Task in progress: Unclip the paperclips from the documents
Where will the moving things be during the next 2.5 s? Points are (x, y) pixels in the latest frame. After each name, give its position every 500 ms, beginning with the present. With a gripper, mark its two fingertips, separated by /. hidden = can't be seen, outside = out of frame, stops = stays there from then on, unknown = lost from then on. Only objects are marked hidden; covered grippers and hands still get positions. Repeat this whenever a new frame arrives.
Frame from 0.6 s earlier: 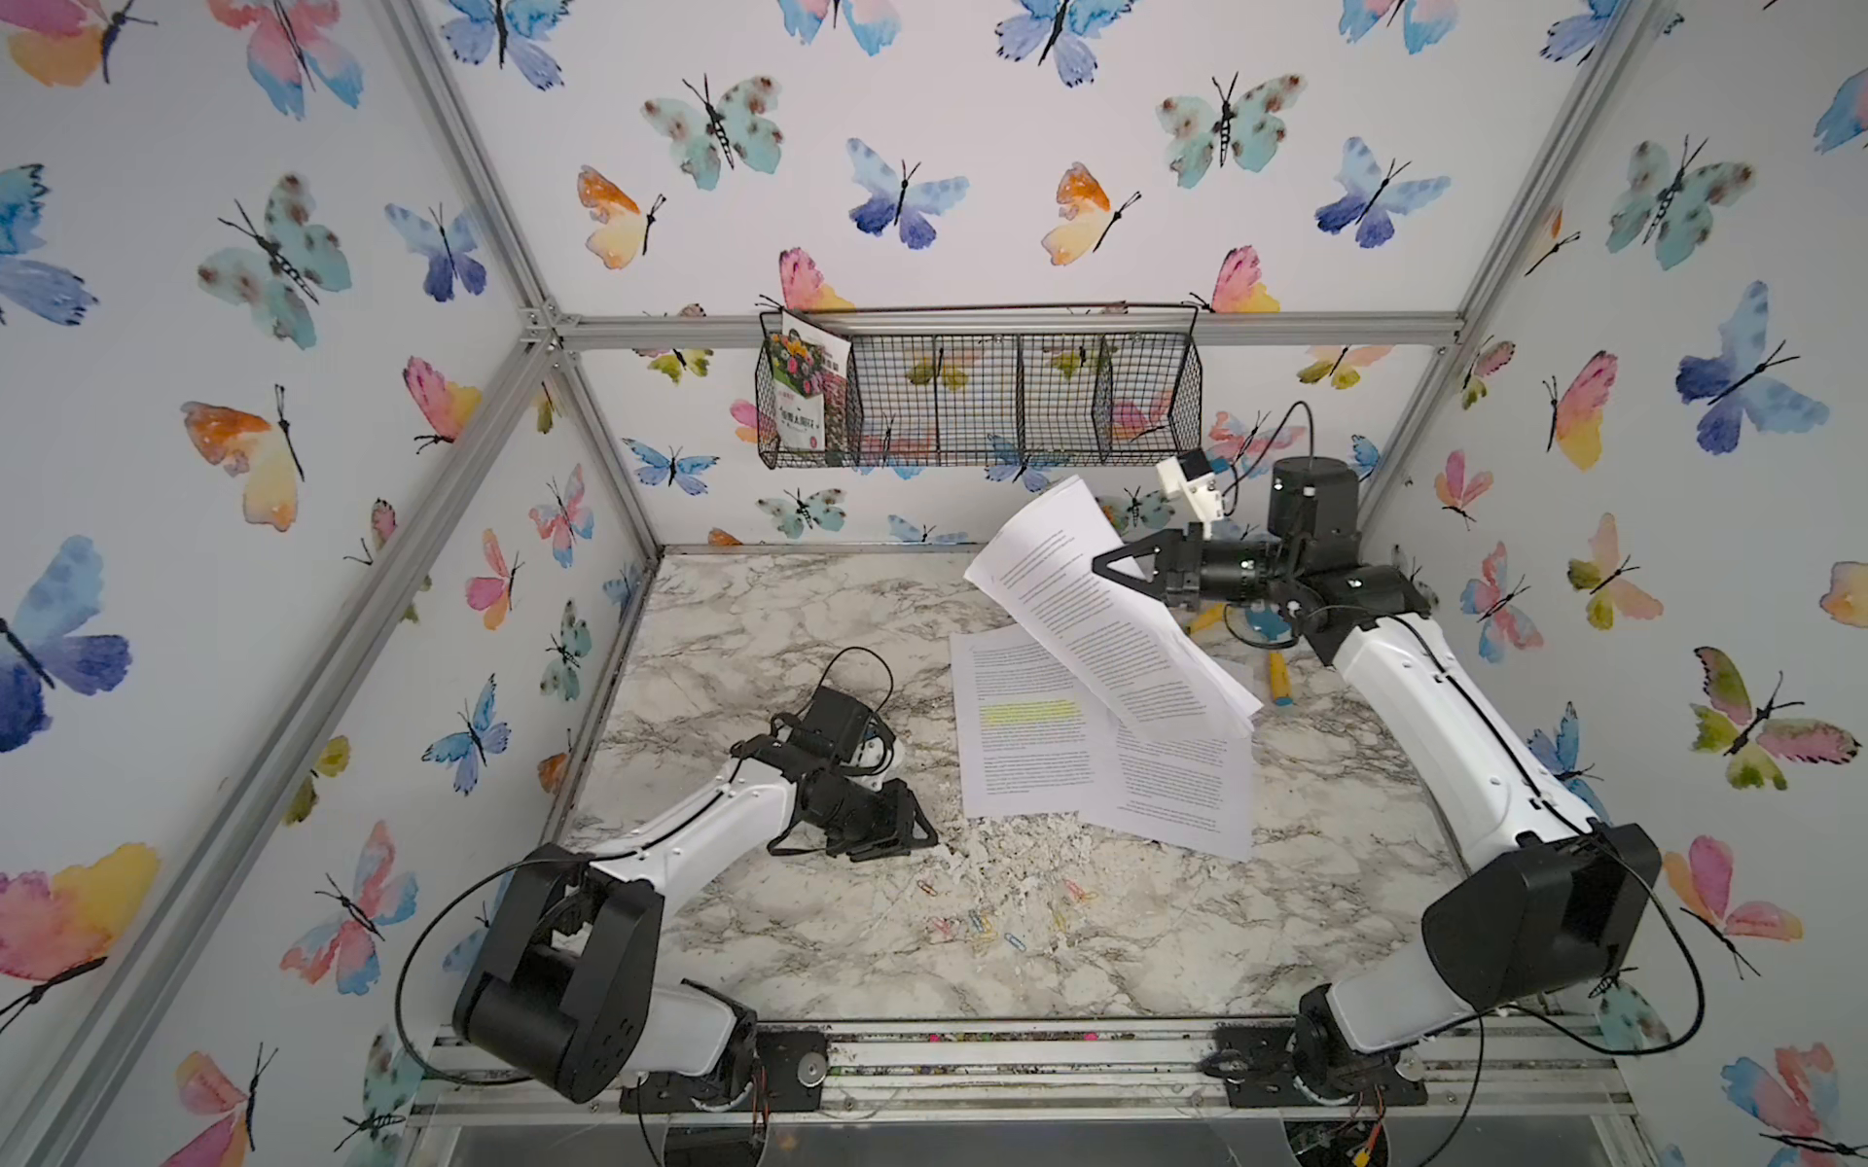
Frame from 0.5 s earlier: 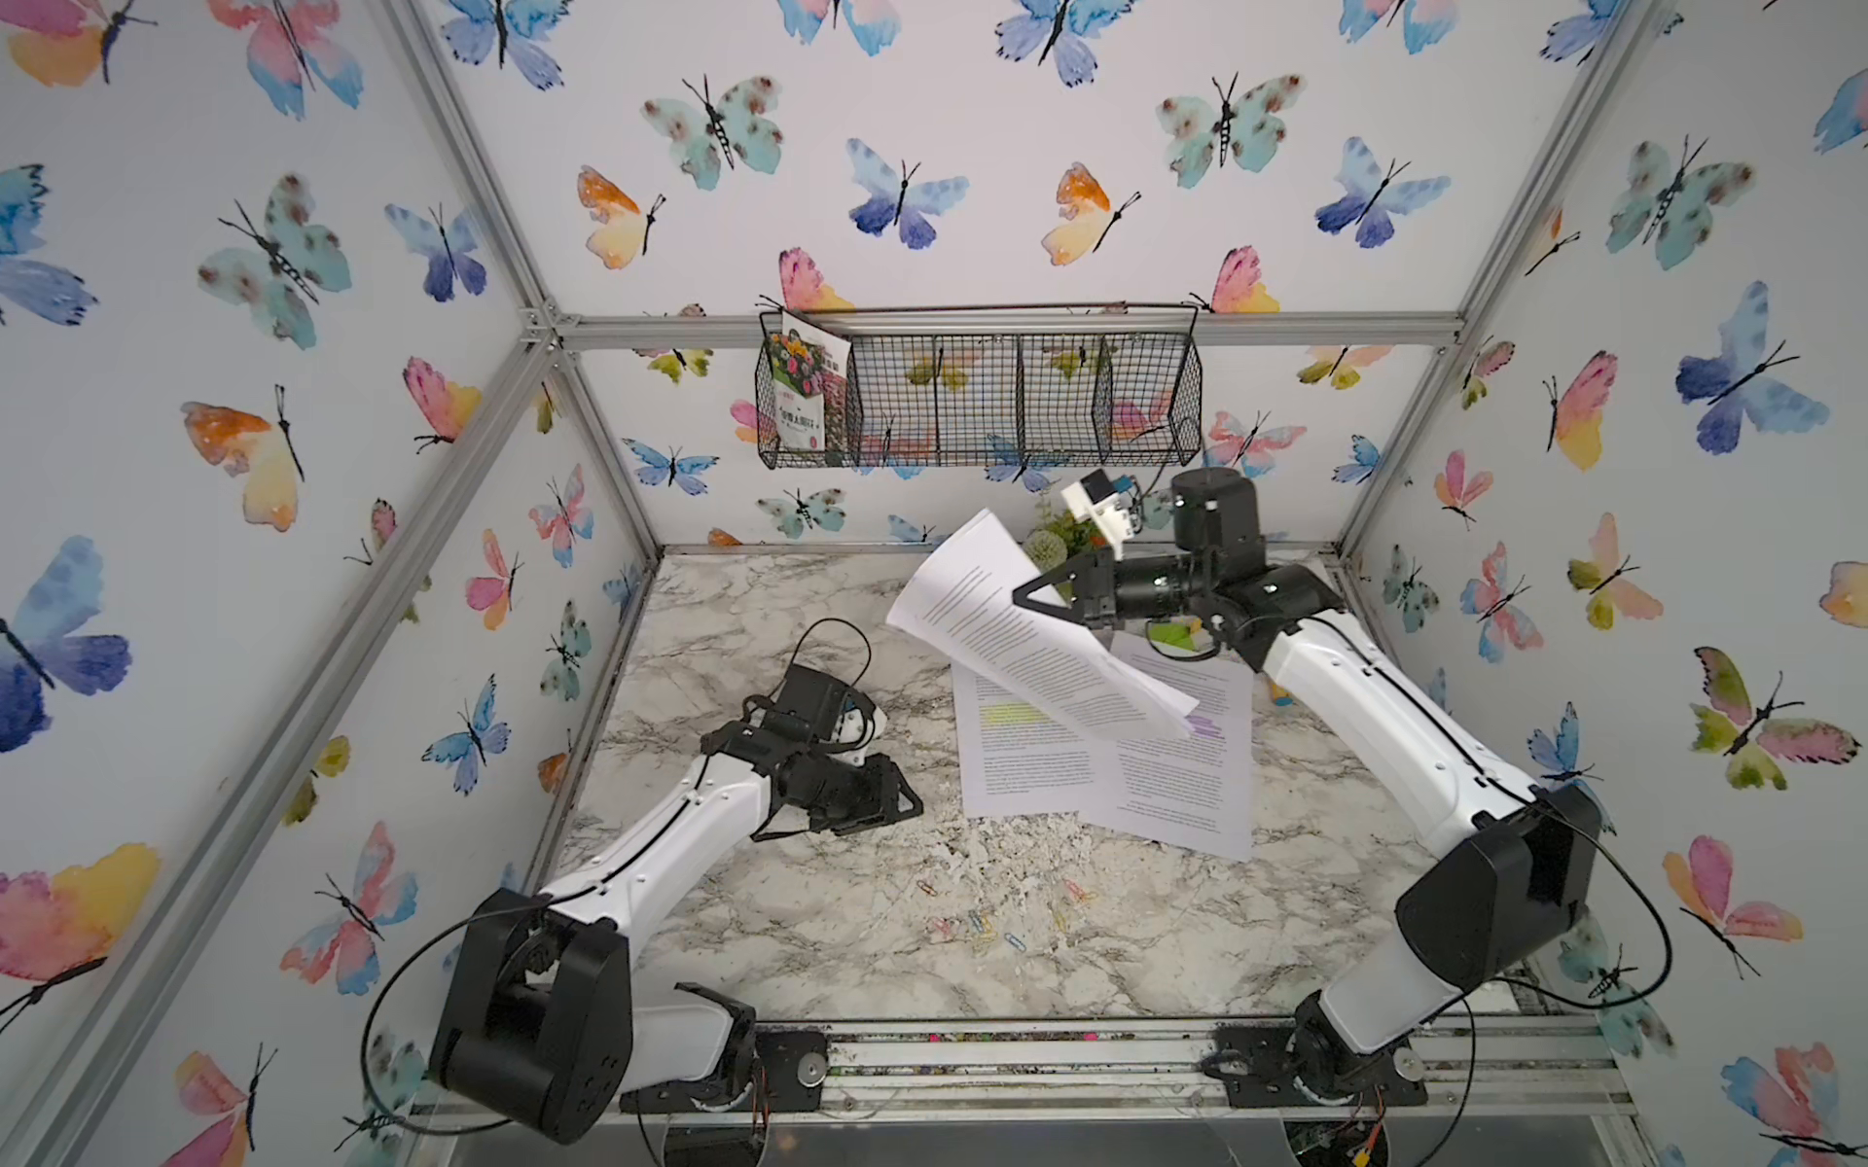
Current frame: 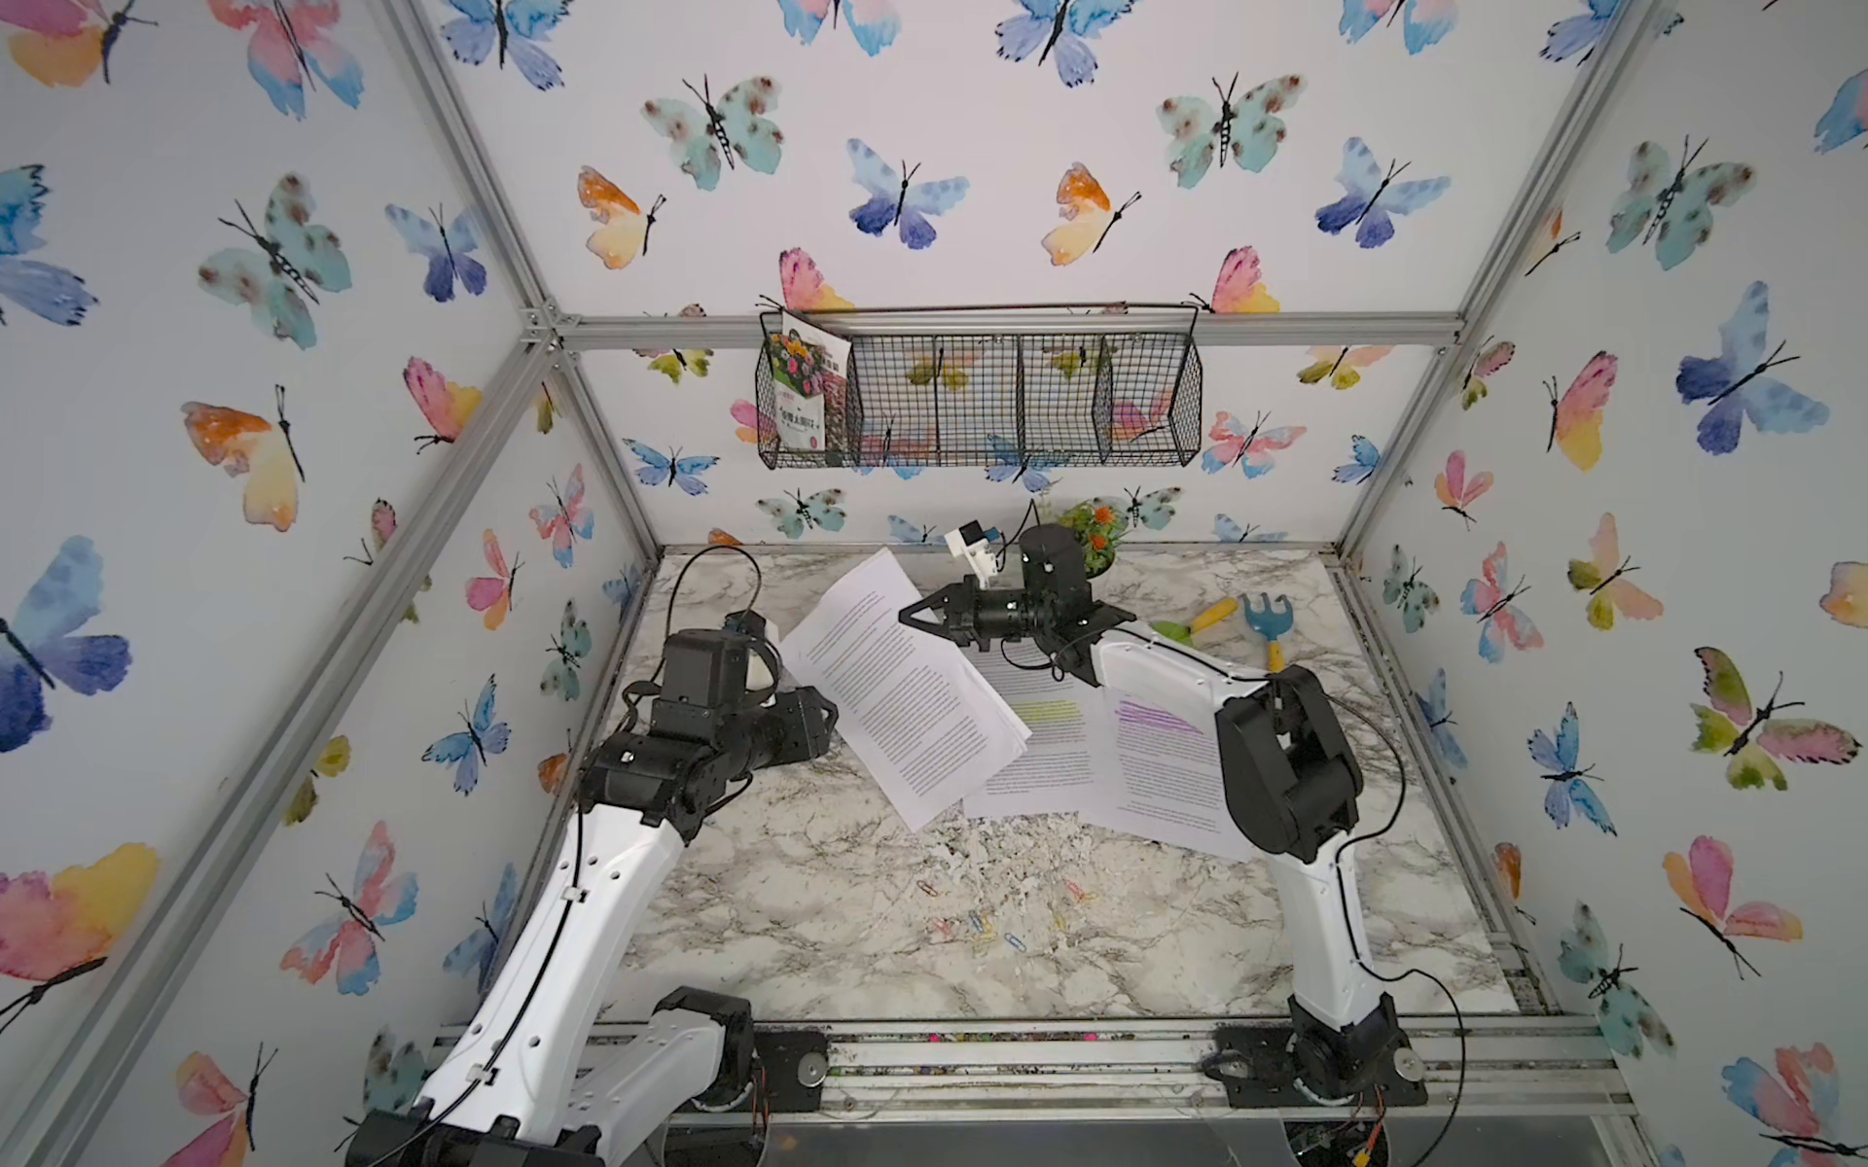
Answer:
white printed document without highlighting: (902, 691) (895, 702) (880, 716) stops
robot's left gripper: (791, 720)/(835, 713) (764, 712)/(842, 694) (743, 686)/(825, 666) (719, 701)/(803, 689) (715, 772)/(789, 763) (720, 720)/(794, 717)
robot's right gripper: (900, 616)/(900, 616) (909, 627)/(910, 628) (879, 605)/(918, 631) (1074, 613)/(1138, 626) (1196, 723)/(1268, 727) (1226, 731)/(1300, 738)

